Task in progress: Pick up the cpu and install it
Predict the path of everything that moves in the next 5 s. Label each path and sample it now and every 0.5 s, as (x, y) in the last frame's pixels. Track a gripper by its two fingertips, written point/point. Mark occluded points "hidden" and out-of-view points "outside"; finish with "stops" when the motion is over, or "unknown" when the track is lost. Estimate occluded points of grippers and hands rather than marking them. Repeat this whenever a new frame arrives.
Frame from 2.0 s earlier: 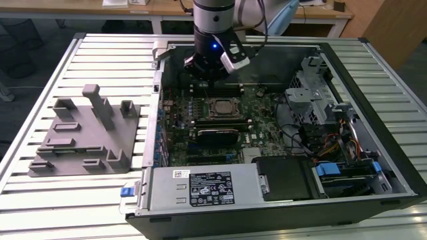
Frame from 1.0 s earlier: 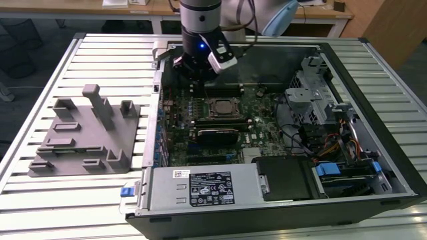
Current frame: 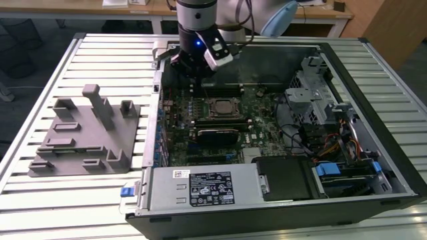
hooked metal socket lever: (204, 93) (204, 93) (204, 92) (205, 92) (212, 93) (219, 94) stops
gripper: (198, 96)/(198, 96) (198, 94)/(197, 94) (198, 94)/(197, 94) (199, 94)/(199, 94) (204, 94)/(204, 94) (209, 93)/(209, 93) (211, 92)/(211, 92) (211, 92)/(211, 92) (214, 93)/(213, 93) (216, 93)/(216, 93) (217, 94)/(217, 94)

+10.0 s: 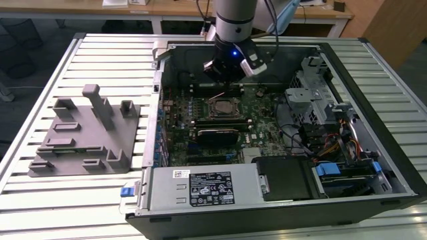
gripper: (225, 97)/(225, 97) (225, 97)/(225, 97) (226, 98)/(226, 98) (226, 99)/(226, 99) (227, 100)/(227, 100) (227, 101)/(227, 101) (227, 102)/(227, 102) (228, 103)/(227, 103) stops

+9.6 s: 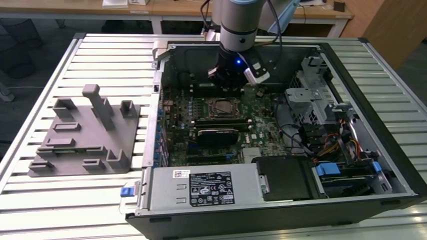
gripper: (228, 102)/(228, 102) (228, 102)/(228, 102) (228, 104)/(228, 104) (229, 104)/(228, 104) (229, 101)/(229, 101) (229, 102)/(229, 102) (230, 107)/(230, 107) (231, 109)/(230, 109) stops

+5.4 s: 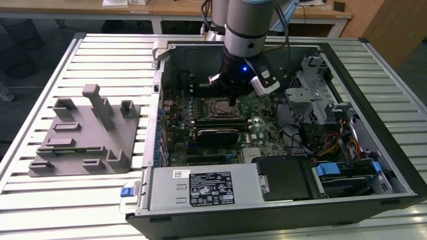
gripper: (231, 111)/(231, 111) (231, 114)/(231, 114) (231, 116)/(231, 116) (227, 117)/(227, 117) (226, 118)/(226, 118) (225, 120)/(225, 120) (222, 121)/(222, 121) (219, 122)/(219, 122) stops

